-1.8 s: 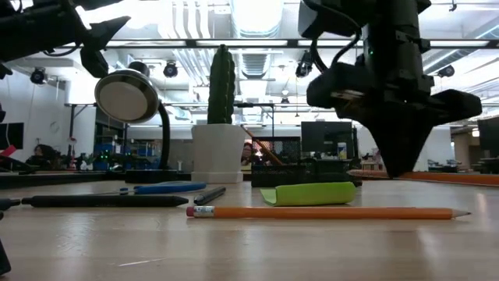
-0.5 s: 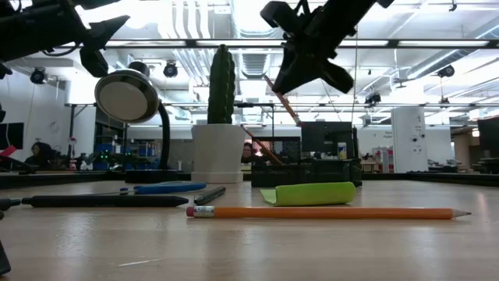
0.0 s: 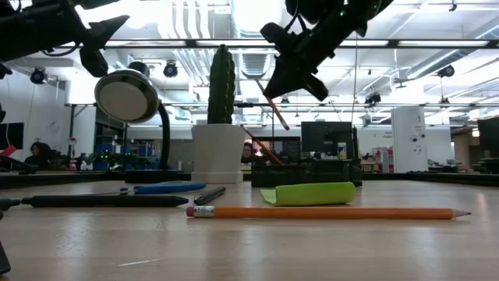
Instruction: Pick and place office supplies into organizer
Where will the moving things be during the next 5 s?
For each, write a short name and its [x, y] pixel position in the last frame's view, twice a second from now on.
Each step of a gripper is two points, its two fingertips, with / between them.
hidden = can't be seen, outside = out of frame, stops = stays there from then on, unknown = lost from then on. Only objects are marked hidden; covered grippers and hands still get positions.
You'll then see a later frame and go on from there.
orange pencil: [271, 104] [264, 95] [252, 95] [251, 104] [253, 116] [259, 127] [263, 133] [264, 134] [264, 138] [264, 144] [264, 145]
robot's right gripper: [265, 97]/[265, 97] [260, 89]/[260, 89] [249, 86]/[249, 86] [246, 98]/[246, 98] [250, 110]/[250, 110] [256, 126]/[256, 126] [262, 133]/[262, 133] [262, 133]/[262, 133] [263, 134]/[263, 134] [263, 132]/[263, 134] [265, 100]/[265, 103]

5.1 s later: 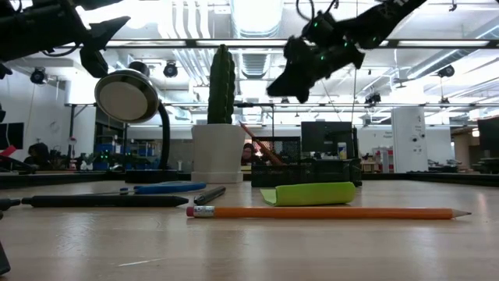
robot's right gripper: [266, 91]/[267, 94] [280, 40]/[280, 45] [285, 8]/[285, 17] [310, 16]/[314, 26] [411, 16]/[422, 24] outside outside outside outside outside outside

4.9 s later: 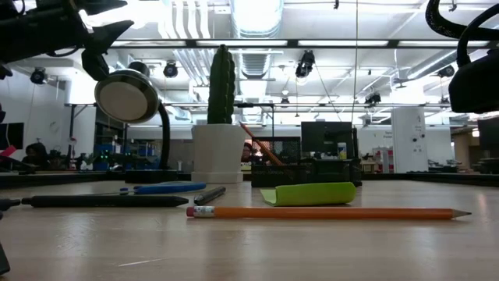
black pen: hidden hidden hidden [439, 99] [374, 82] [320, 75] [293, 80] [280, 87] [276, 96] [273, 97] [275, 107]
robot's right gripper: outside outside outside [427, 100]/[434, 103] [368, 82]/[373, 85] [317, 75]/[321, 77] [290, 79]/[293, 81] [278, 85]/[280, 87] [274, 94]/[275, 96] [271, 94]/[271, 96] [272, 101]/[273, 102]

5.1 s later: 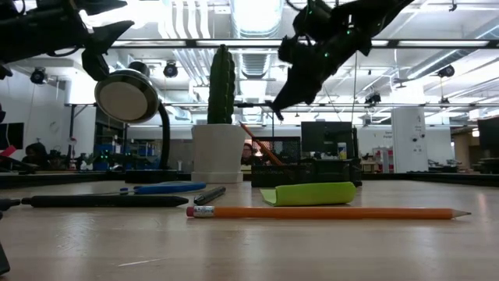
black pen: [275, 110] [277, 124] [278, 137] [279, 147] [278, 152] [283, 161] [287, 168] [287, 171] [285, 172] [285, 173] hidden
robot's right gripper: [272, 108]/[273, 109] [272, 128]/[273, 129] [275, 140]/[276, 140] [277, 144]/[278, 144] [274, 149]/[275, 148] [282, 160]/[283, 159] [285, 164]/[285, 164] [285, 170]/[285, 169] [283, 168]/[283, 168] [283, 167]/[284, 166] [284, 162]/[285, 161]

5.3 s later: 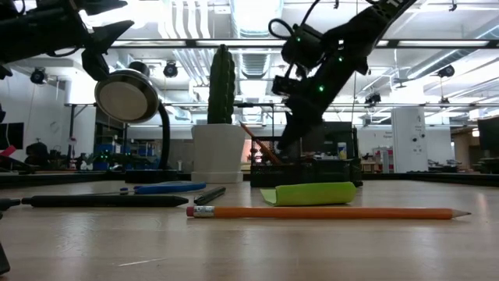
robot's right gripper: [278, 150]/[279, 149] [263, 113]/[264, 114] [262, 92]/[263, 93] [272, 80]/[271, 83] [282, 48]/[281, 52] [290, 20]/[285, 30] [293, 35]/[289, 44] [299, 55]/[292, 70] [309, 69]/[298, 84] [304, 97]/[291, 107] [313, 158]/[297, 157]

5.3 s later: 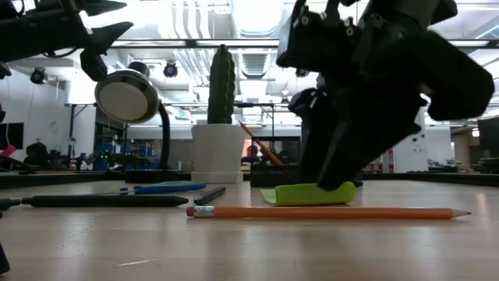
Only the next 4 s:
robot's right gripper: [320, 187]/[302, 181] [313, 197]/[297, 187] [312, 199]/[295, 190] [318, 207]/[301, 197] [320, 208]/[302, 200] [315, 207]/[306, 202] [313, 206]/[311, 205] [315, 207]/[315, 207] [309, 194]/[309, 194]

